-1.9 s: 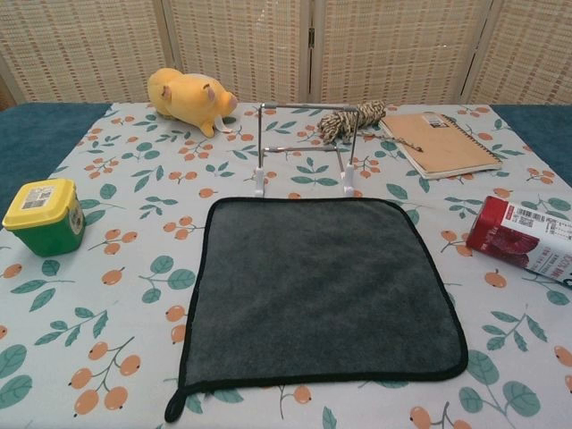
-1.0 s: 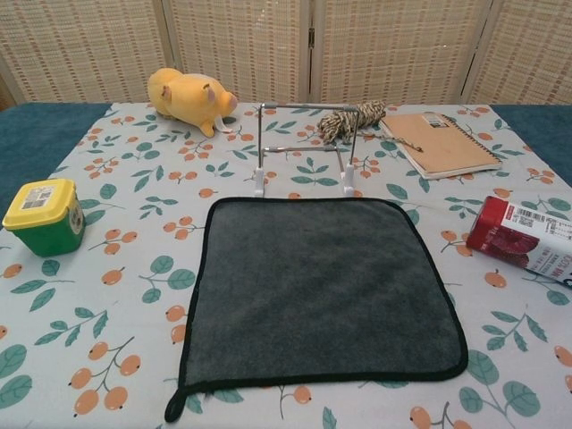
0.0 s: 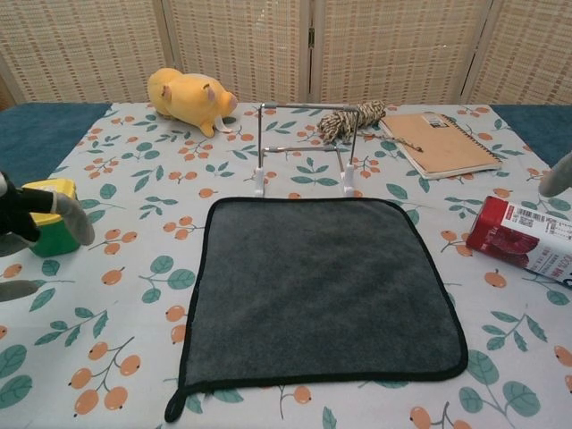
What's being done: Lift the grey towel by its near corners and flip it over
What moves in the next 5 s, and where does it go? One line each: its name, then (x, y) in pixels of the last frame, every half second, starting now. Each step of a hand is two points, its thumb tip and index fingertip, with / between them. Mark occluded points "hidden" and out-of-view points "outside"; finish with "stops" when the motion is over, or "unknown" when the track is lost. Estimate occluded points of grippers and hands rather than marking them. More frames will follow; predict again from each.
grey and blue towel: (320, 291) (320, 291) (320, 291) (320, 291) (321, 291) (323, 291) (325, 292) (326, 292) (326, 292) (324, 288) (320, 269)
left robot hand: (36, 286)/(88, 241) (98, 342)/(151, 304) (148, 377)/(196, 346) (169, 381)/(212, 351) (182, 376)/(224, 348) (201, 375)/(231, 353) (216, 369)/(230, 355) (219, 370)/(233, 358) (220, 372)/(233, 360) (221, 363)/(234, 350) (233, 309)/(244, 294)
right robot hand: (570, 250)/(543, 192) (550, 306)/(499, 255) (537, 332)/(477, 285) (540, 335)/(481, 288) (541, 334)/(483, 286) (543, 332)/(485, 286) (529, 342)/(477, 298) (496, 367)/(450, 324) (469, 370)/(429, 328) (445, 356)/(418, 324) (424, 315)/(410, 291)

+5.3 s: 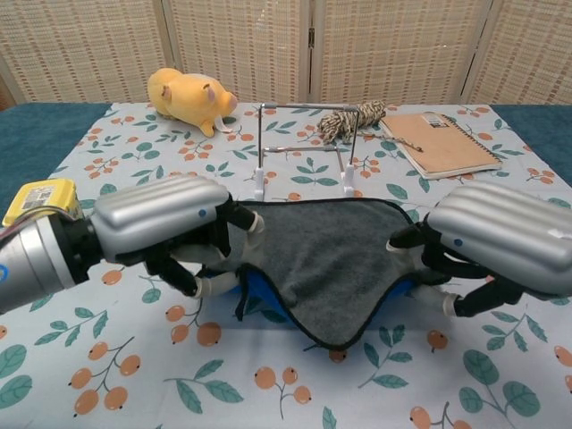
grey and blue towel: (317, 257) (320, 189) (319, 130) (317, 100) (308, 94) (306, 112) (299, 113) (315, 147) stops
left robot hand: (240, 277)/(250, 261) (260, 128)/(266, 107) (270, 41)/(273, 23) (265, 3)/(269, 0) (242, 4)/(247, 1) (239, 25)/(239, 4) (223, 35)/(223, 14) (218, 65)/(227, 36) (206, 70)/(215, 26) (129, 68)/(140, 17) outside
right robot hand: (411, 290)/(405, 271) (417, 150)/(415, 129) (408, 67)/(409, 43) (382, 17)/(384, 0) (368, 12)/(367, 3) (361, 38)/(360, 15) (350, 52)/(349, 30) (354, 95)/(334, 35) (376, 78)/(359, 28) (461, 81)/(445, 45) outside

